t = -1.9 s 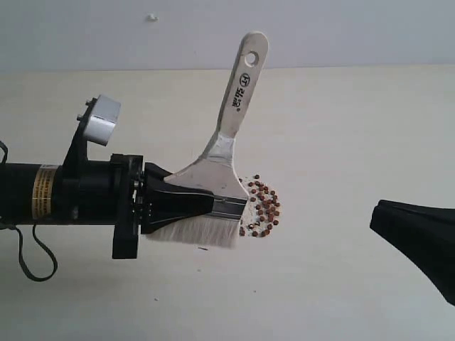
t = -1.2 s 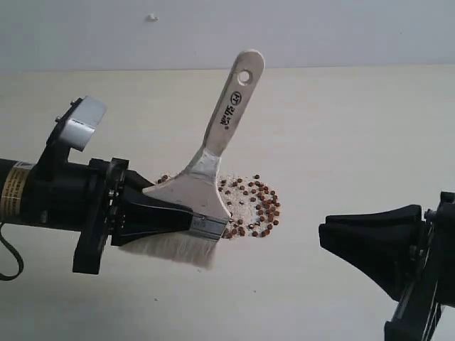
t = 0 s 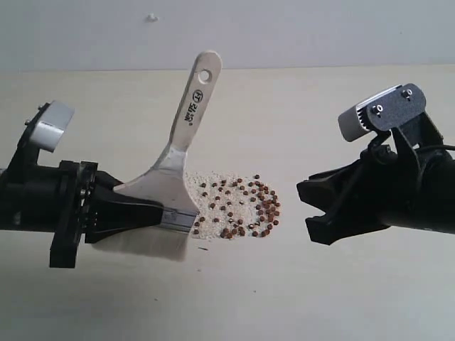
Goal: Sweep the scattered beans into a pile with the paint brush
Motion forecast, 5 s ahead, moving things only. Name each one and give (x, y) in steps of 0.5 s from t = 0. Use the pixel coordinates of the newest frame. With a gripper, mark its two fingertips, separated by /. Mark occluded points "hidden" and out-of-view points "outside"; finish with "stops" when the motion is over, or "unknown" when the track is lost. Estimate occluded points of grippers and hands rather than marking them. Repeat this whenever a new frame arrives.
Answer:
white paint brush: (164, 175) (162, 179) (161, 181) (159, 166) (158, 158) (157, 153) (156, 148) (155, 143) (155, 144) (165, 152) (171, 162)
robot's left gripper: (165, 204)/(166, 212) (163, 204)/(164, 211) (162, 212)/(163, 221) (162, 196)/(164, 204) (161, 187)/(162, 195) (161, 187)/(162, 195) (161, 187)/(162, 195) (159, 180)/(160, 189) (159, 181)/(160, 190) (168, 189)/(169, 199) (170, 194)/(172, 204)
robot's right gripper: (299, 194)/(310, 187) (283, 157)/(298, 150) (292, 145)/(324, 131) (301, 97)/(341, 80) (226, 176)/(250, 140) (254, 167)/(280, 133) (269, 158)/(291, 125) (255, 182)/(268, 152) (253, 186)/(266, 162) (226, 153)/(236, 120) (225, 181)/(239, 154)

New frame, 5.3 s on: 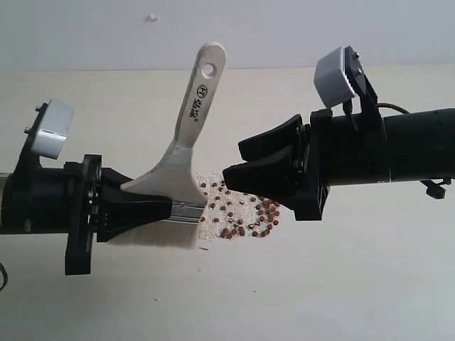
white paint brush: (173, 166) (174, 170) (190, 179) (188, 176) (189, 176) (189, 176) (191, 168) (191, 171) (191, 168) (190, 166) (193, 162)
robot's left gripper: (173, 199)/(174, 208) (174, 201)/(176, 210) (186, 211)/(187, 221) (185, 209)/(187, 218) (185, 208)/(187, 218) (186, 208)/(187, 217) (188, 200)/(190, 209) (189, 205)/(190, 214) (189, 206)/(190, 216) (190, 201)/(191, 210) (188, 187)/(193, 223)
robot's right gripper: (225, 180)/(239, 154) (216, 164)/(229, 137) (213, 162)/(226, 136) (205, 154)/(216, 132) (197, 147)/(206, 126) (196, 138)/(205, 116) (182, 138)/(190, 113) (183, 125)/(185, 118) (182, 125)/(184, 118) (179, 115)/(181, 108) (183, 107)/(186, 103)

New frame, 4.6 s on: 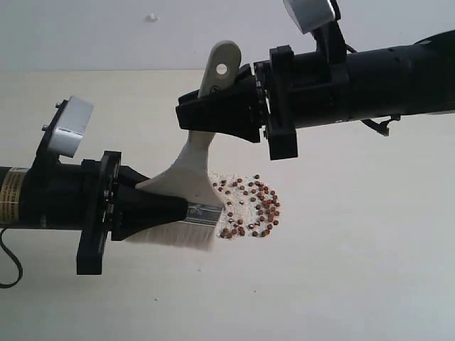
white paint brush: (190, 166) (194, 161) (239, 131) (303, 120) (395, 136) (411, 145) (422, 183) (413, 173) (418, 169) (427, 158) (426, 141)
robot's left gripper: (190, 201)/(191, 211) (187, 187)/(193, 222) (181, 170)/(190, 198) (178, 217)/(178, 218) (41, 166)/(41, 166) (19, 182)/(19, 182) outside outside stops
robot's right gripper: (179, 114)/(181, 108) (186, 105)/(189, 102) (210, 69)/(215, 67) (280, 52)/(288, 50) (399, 73)/(409, 73) (436, 72)/(445, 72) (445, 113)/(454, 113) (446, 103)/outside (441, 105)/(449, 107) outside outside

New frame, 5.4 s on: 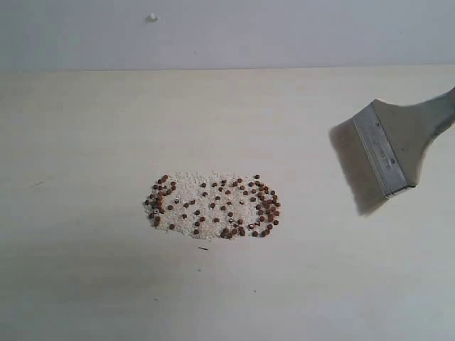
white paint brush: (414, 134) (413, 132) (412, 129) (408, 124) (403, 119) (402, 115) (368, 123) (330, 148) (296, 158) (276, 160) (273, 150)
robot's right gripper: outside outside outside outside (438, 62)/(447, 64) (426, 56)/(436, 56) (379, 83)/(388, 83) (335, 97)/(344, 97) (298, 113)/(306, 113) (279, 111)/(287, 112) (274, 108)/(282, 109)

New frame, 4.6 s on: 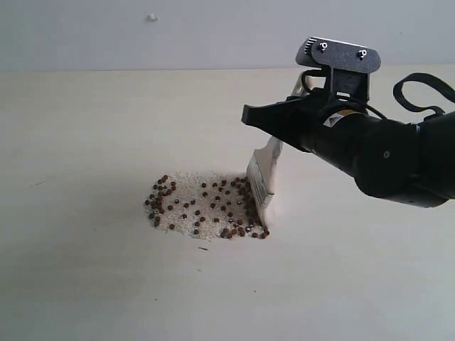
white paint brush: (273, 160) (273, 148) (294, 135) (312, 154) (313, 168) (306, 174) (299, 180) (286, 178) (273, 175) (278, 162) (289, 148)
red-brown beans with white grains: (205, 206) (204, 205) (203, 205) (203, 205) (203, 205) (203, 205) (203, 205) (199, 206) (194, 207) stops
robot's right gripper: (277, 112)/(285, 113) (275, 102)/(283, 103) (292, 84)/(300, 85) (324, 120)/(332, 121) (332, 123)/(341, 125) (328, 130)/(337, 131) (314, 132)/(322, 135) (281, 125)/(288, 127) (282, 127)/(290, 129) (290, 113)/(299, 115) (294, 101)/(303, 101)

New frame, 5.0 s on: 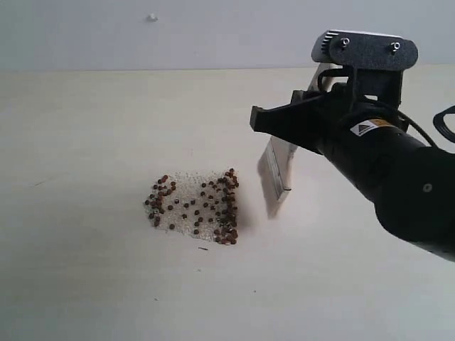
white paint brush: (289, 147) (313, 109) (289, 100) (264, 122) (251, 129) (236, 140) (240, 144) (267, 139) (294, 134) (305, 158) (312, 190)
robot's right gripper: (295, 99)/(304, 100) (319, 58)/(327, 58) (279, 57)/(287, 55) (249, 77)/(255, 75) (238, 90)/(244, 88) (227, 98)/(233, 96) (214, 103)/(220, 102) (216, 86)/(222, 84) (304, 77)/(311, 79) (318, 109)/(326, 112) (346, 144)/(355, 149)

